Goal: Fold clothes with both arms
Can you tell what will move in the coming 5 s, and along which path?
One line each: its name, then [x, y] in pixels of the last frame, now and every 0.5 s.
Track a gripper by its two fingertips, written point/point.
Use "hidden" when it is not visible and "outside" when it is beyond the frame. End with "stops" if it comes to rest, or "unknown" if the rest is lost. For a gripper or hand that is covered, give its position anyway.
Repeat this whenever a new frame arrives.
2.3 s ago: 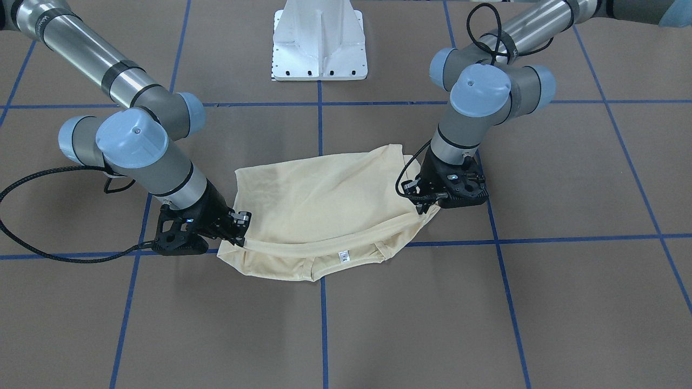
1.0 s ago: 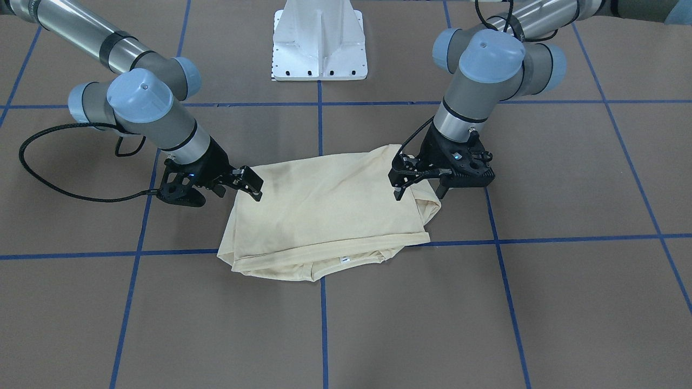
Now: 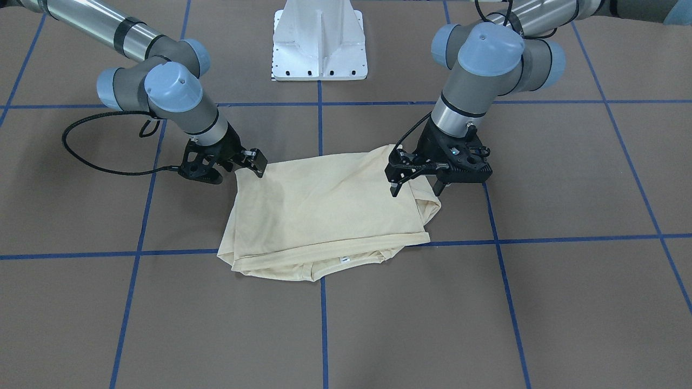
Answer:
cream folded shirt: [324, 213] [324, 213] [311, 204] [293, 186] [273, 158] [252, 131] [248, 125] stops
robot's left gripper: [433, 194]/[394, 194] [433, 194]/[395, 194] [433, 194]/[395, 194] [433, 194]/[394, 194] [433, 194]/[394, 194] [432, 192]/[393, 192] [398, 164]/[361, 160] [358, 117]/[325, 117] [347, 109]/[322, 111] [341, 112]/[328, 113] [336, 115]/[335, 115]
robot's right gripper: [261, 174]/[231, 169] [253, 172]/[242, 171] [240, 163]/[239, 163] [212, 127]/[212, 127] [207, 77]/[207, 76] [218, 54]/[214, 52] [227, 82]/[199, 72] [220, 104]/[189, 98] [215, 110]/[184, 103] stops

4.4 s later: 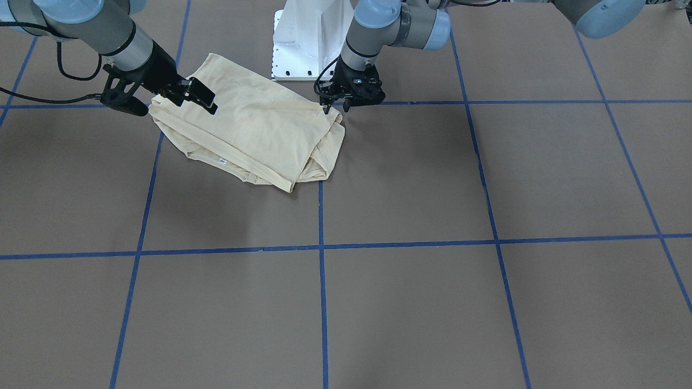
cream folded shirt: [248, 125] [248, 125] [261, 135] [277, 145] [290, 163] [299, 190] [309, 208] [319, 224] [325, 236] stops
robot's left gripper: [343, 111]/[325, 112] [336, 115]/[334, 115] [341, 123]/[341, 123] [361, 152]/[361, 152] [360, 196]/[359, 197] [361, 247]/[360, 247] [360, 278]/[359, 278] [383, 298]/[382, 298] [408, 308]/[389, 311] [423, 298]/[384, 300] [433, 273]/[396, 271]
robot's right gripper: [214, 111]/[183, 104] [213, 113]/[182, 106] [213, 115]/[183, 107] [212, 117]/[181, 109] [209, 121]/[178, 113] [210, 122]/[179, 115] [208, 127]/[177, 119] [208, 129]/[178, 121] [211, 131]/[180, 123] [237, 127]/[205, 123] [273, 120]/[238, 119]

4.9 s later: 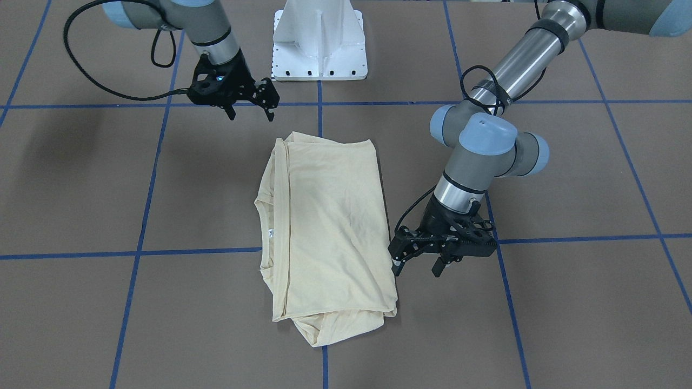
robot's left gripper: [432, 275]/[395, 274] [437, 265]/[400, 261] [437, 264]/[400, 260] [437, 264]/[400, 260] [435, 264]/[398, 259] stops
robot's right gripper: [270, 120]/[234, 119] [293, 135]/[257, 136] [292, 148]/[257, 152] [295, 154]/[260, 160] [292, 154]/[258, 159] [287, 156]/[252, 161] [280, 160]/[245, 164] [268, 158]/[232, 162] [255, 158]/[218, 162] [267, 162]/[230, 168] [283, 174]/[246, 180]

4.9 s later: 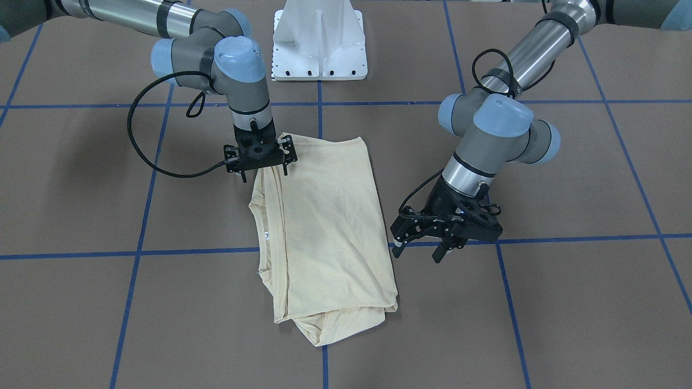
robot's left gripper: [433, 260]/[395, 255] [432, 260]/[394, 255] [431, 260]/[394, 255] [429, 260]/[392, 255] [427, 257]/[390, 252] [427, 256]/[390, 251] [424, 253]/[387, 247] [420, 246]/[382, 237] [418, 240]/[381, 230] [415, 237]/[377, 226] [413, 235]/[375, 223]
robot's right gripper: [283, 174]/[246, 180] [279, 173]/[243, 179] [277, 171]/[242, 177] [271, 173]/[235, 178] [260, 174]/[223, 179] [247, 176]/[210, 180] [248, 184]/[209, 188] [260, 200]/[220, 205] [274, 231]/[234, 235] stops

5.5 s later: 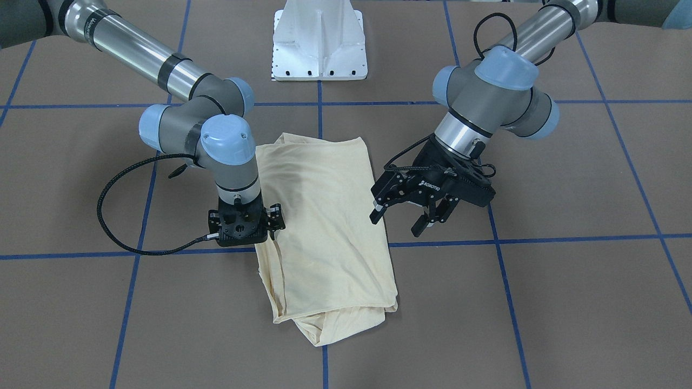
robot's left gripper: [412, 234]/[373, 222] [411, 234]/[372, 221] [410, 233]/[372, 221] [395, 217]/[359, 209] [371, 174]/[338, 173] [374, 162]/[343, 164] [370, 150]/[340, 154] [365, 149]/[343, 153] [364, 149]/[344, 152] [364, 149]/[345, 153] [357, 151]/[355, 151]
robot's right gripper: [270, 237]/[231, 242] [259, 243]/[219, 247] [249, 247]/[208, 251] [248, 220]/[207, 226] [243, 180]/[201, 184] [247, 173]/[205, 176] stops

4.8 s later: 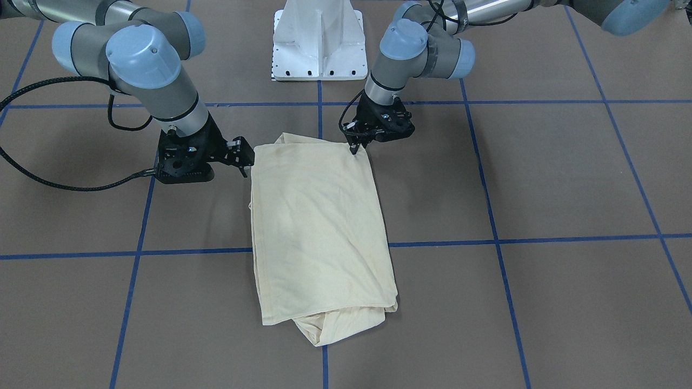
robot's right gripper: [245, 174]/[203, 177] [248, 172]/[207, 172] [265, 162]/[229, 156] [271, 157]/[238, 145] [276, 151]/[244, 139] [278, 148]/[247, 136] [278, 151]/[247, 139] [277, 151]/[248, 140] [273, 152]/[252, 144] [268, 153]/[256, 148] [263, 151]/[262, 151]

